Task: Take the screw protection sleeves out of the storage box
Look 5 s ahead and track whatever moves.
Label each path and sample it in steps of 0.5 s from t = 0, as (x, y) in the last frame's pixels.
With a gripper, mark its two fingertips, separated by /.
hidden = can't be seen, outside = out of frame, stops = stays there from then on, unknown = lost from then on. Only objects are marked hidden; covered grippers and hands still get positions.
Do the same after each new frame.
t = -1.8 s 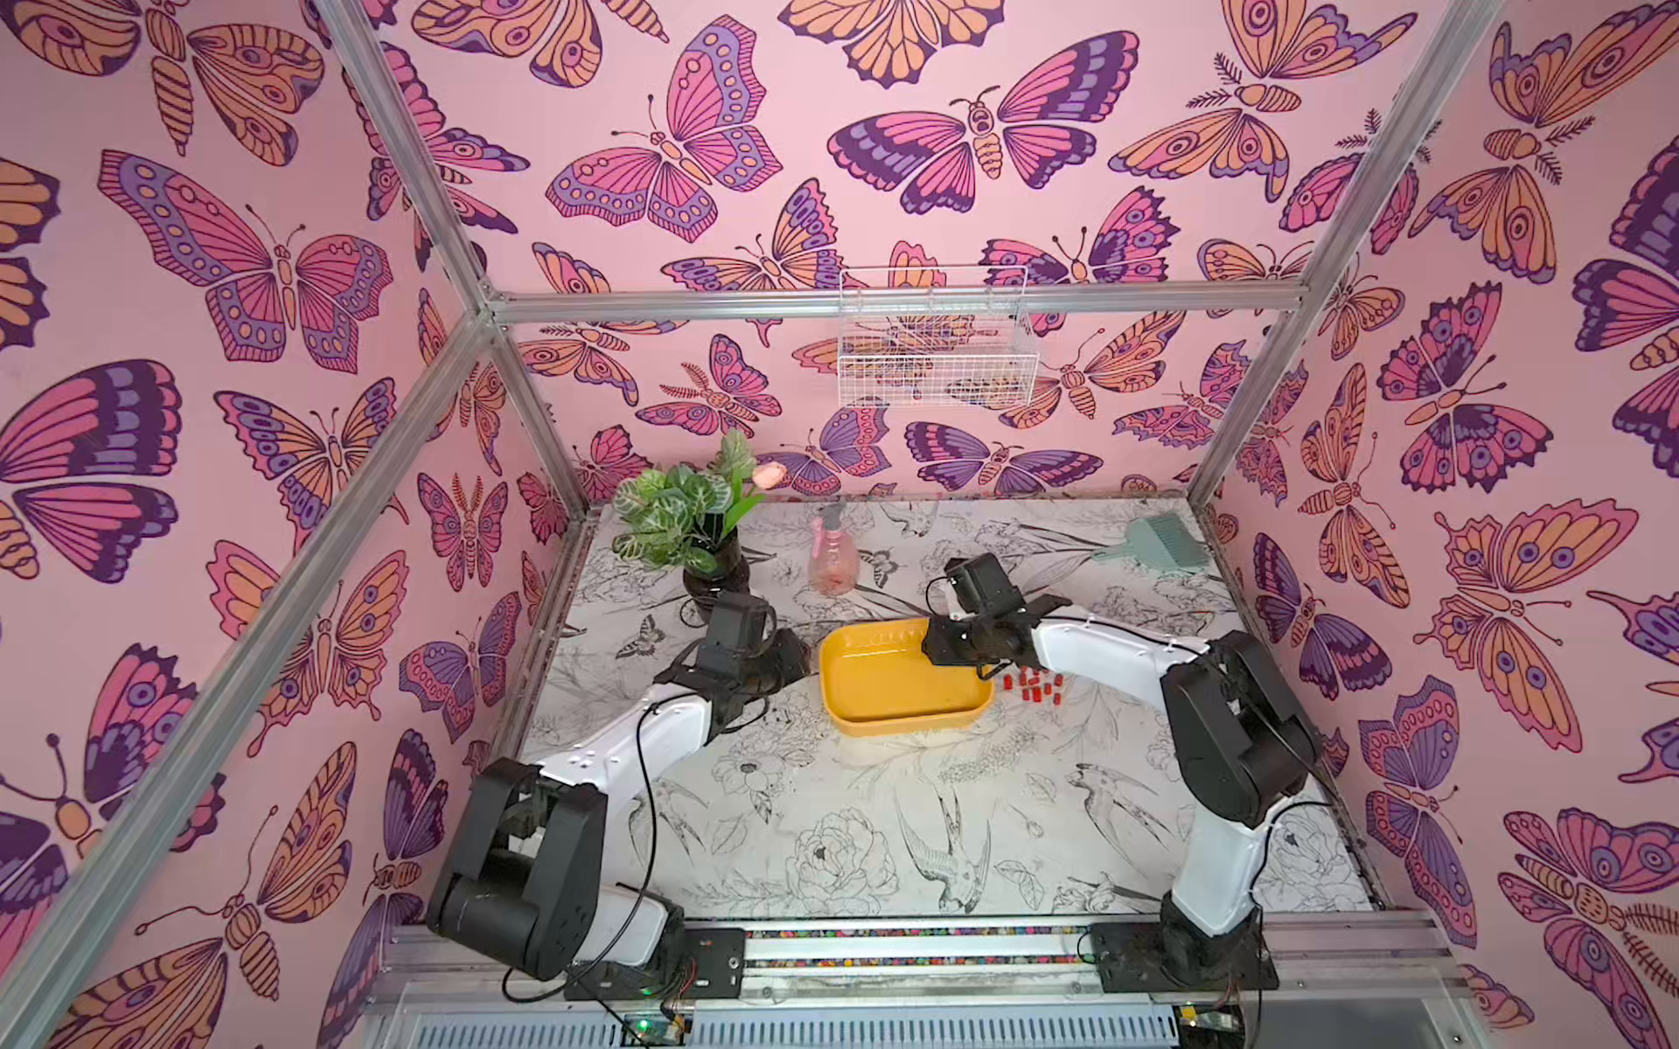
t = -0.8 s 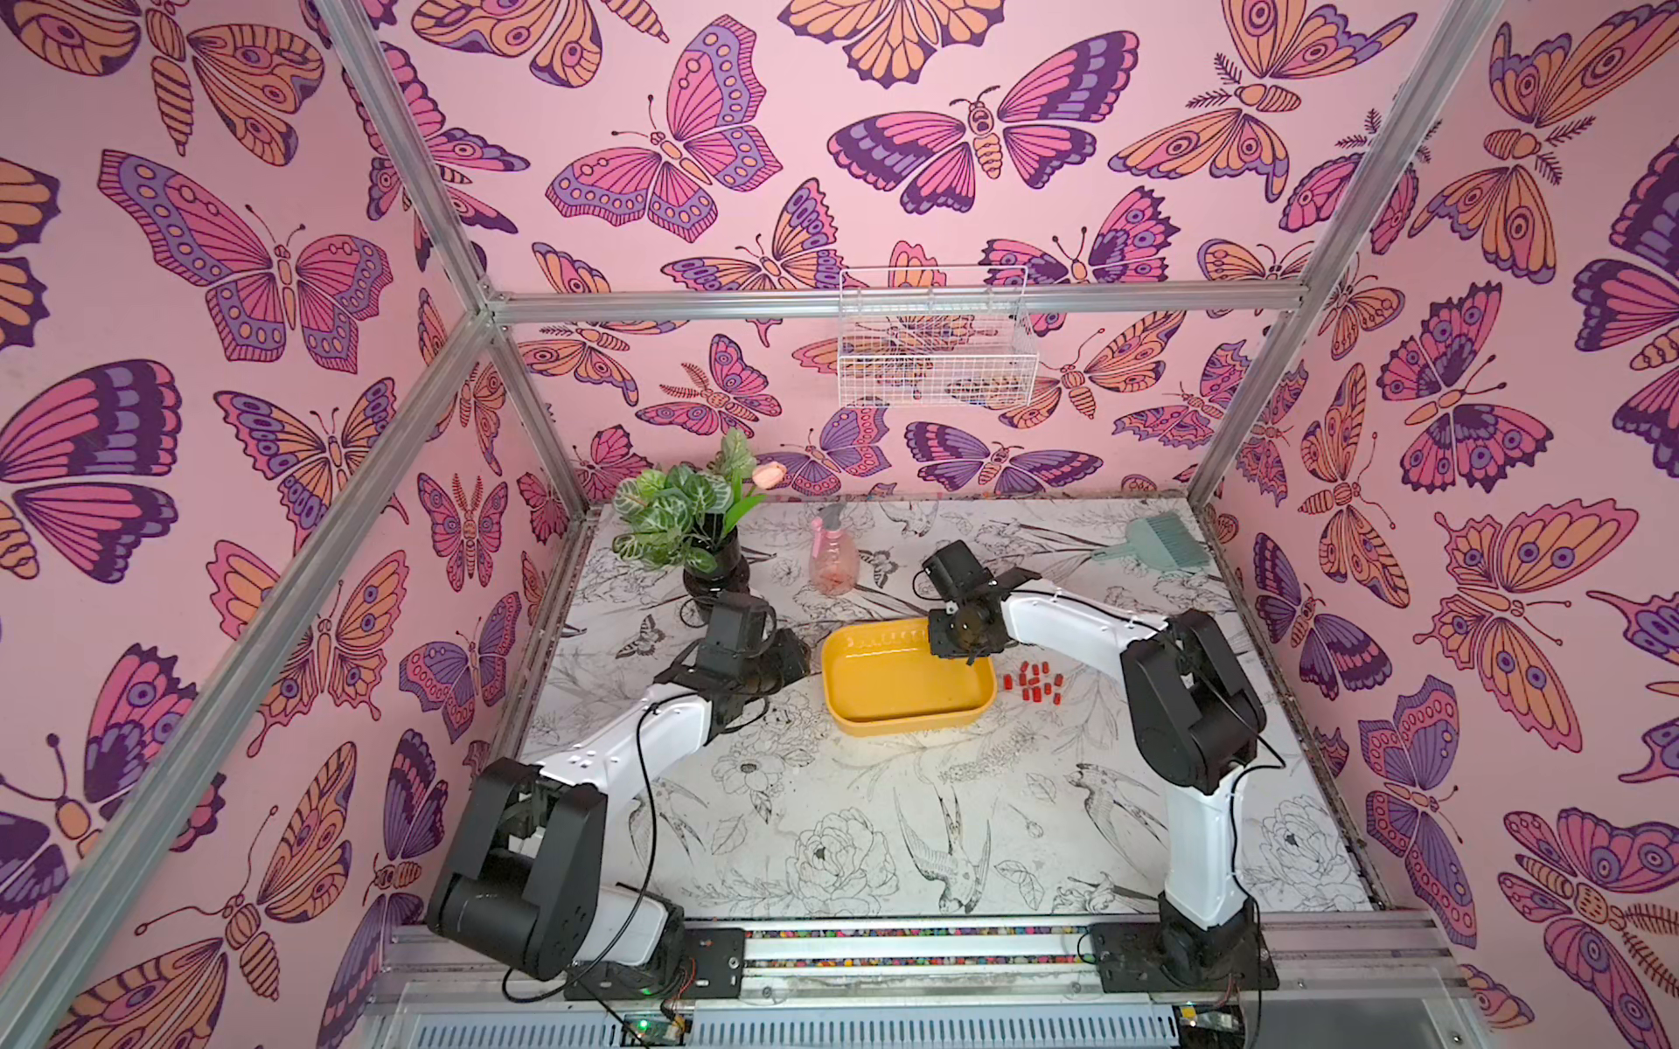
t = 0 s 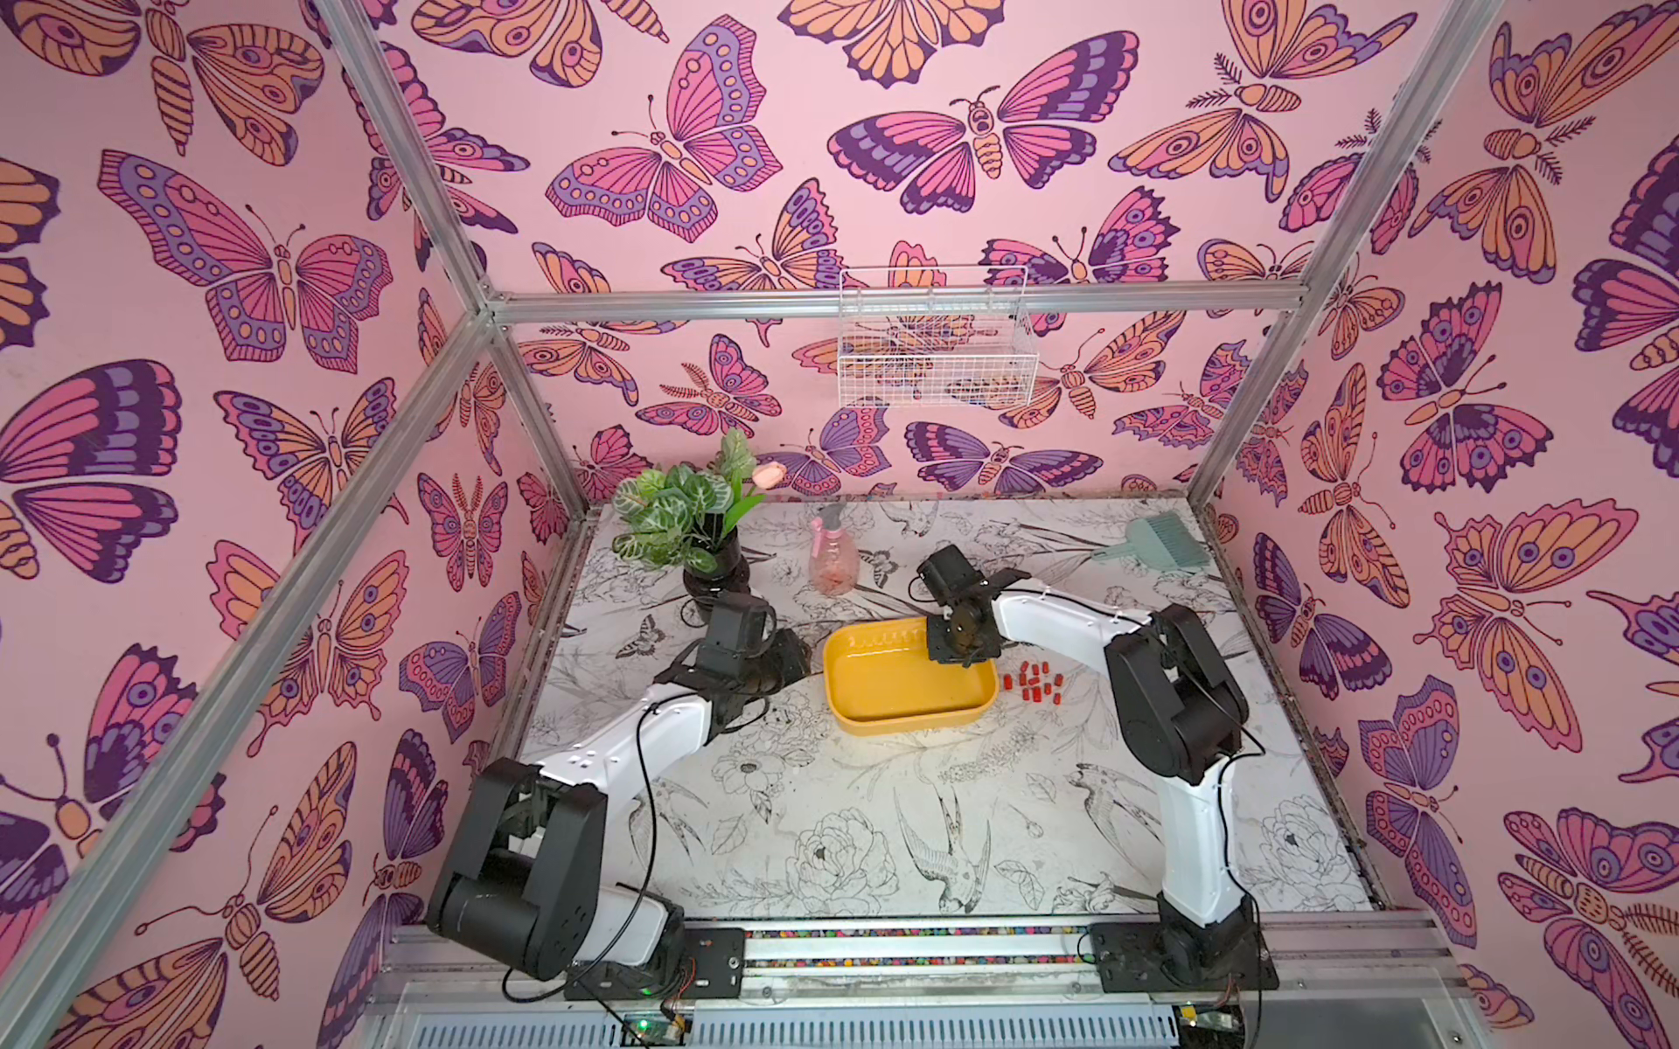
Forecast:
robot's left gripper: (787, 660)/(809, 649) (788, 661)/(809, 650) (789, 660)/(810, 648) (807, 662)/(828, 650) (813, 660)/(833, 649) (813, 661)/(834, 650) (814, 658)/(834, 647) (828, 648)/(849, 639) stops
robot's right gripper: (944, 652)/(957, 652) (943, 653)/(953, 653) (940, 654)/(947, 654) (941, 636)/(945, 636) (967, 638)/(970, 638) (1020, 640)/(1022, 640) (1048, 672)/(1050, 673) (1063, 692)/(1066, 693) (1070, 699)/(1072, 700) (1070, 716)/(1071, 716) (1064, 697)/(1065, 697)

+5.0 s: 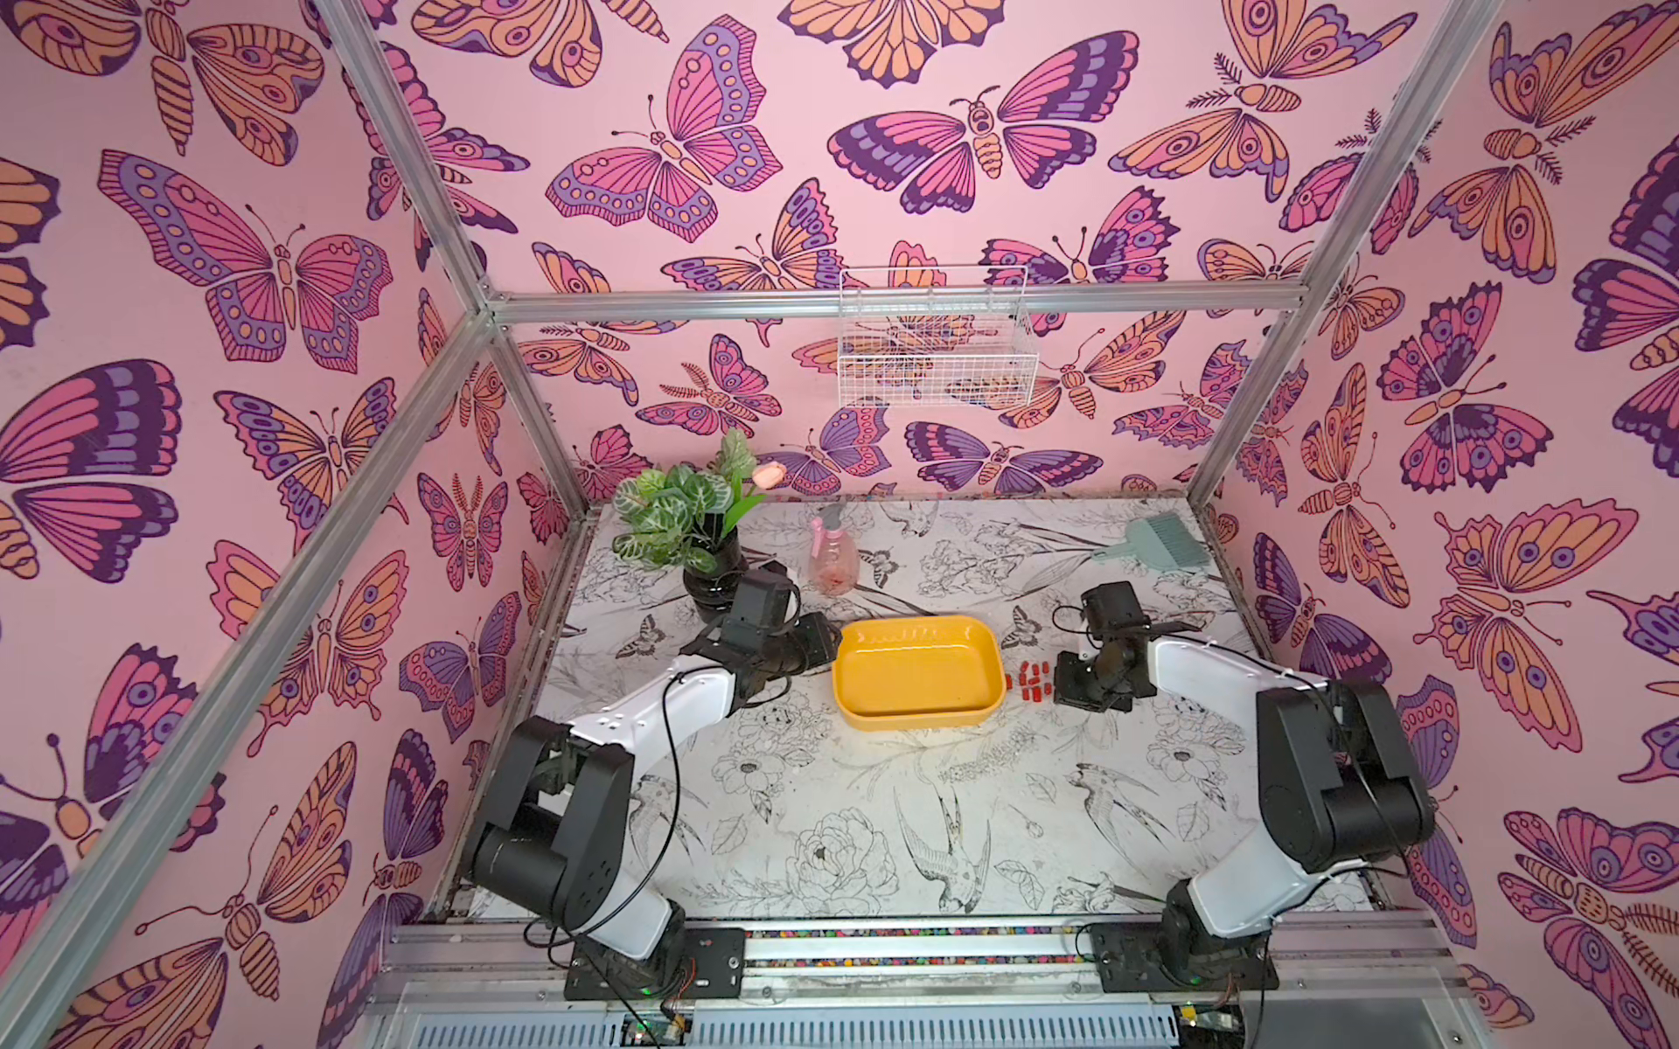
robot's left gripper: (818, 643)/(840, 635) (818, 645)/(840, 637) (818, 645)/(840, 637) (817, 645)/(839, 637) (817, 644)/(838, 636) (789, 636)/(814, 626) (716, 639)/(756, 629) (641, 676)/(689, 662) (647, 665)/(696, 658) (647, 670)/(692, 662) (652, 654)/(716, 649)
robot's right gripper: (1064, 698)/(1065, 698) (1066, 696)/(1070, 697) (1061, 691)/(1072, 694) (1063, 686)/(1077, 690) (1063, 686)/(1077, 689) (1072, 656)/(1089, 660) (1079, 638)/(1101, 642) (1077, 619)/(1141, 627) (1113, 634)/(1181, 640) (1129, 645)/(1197, 657) (1119, 629)/(1184, 641)

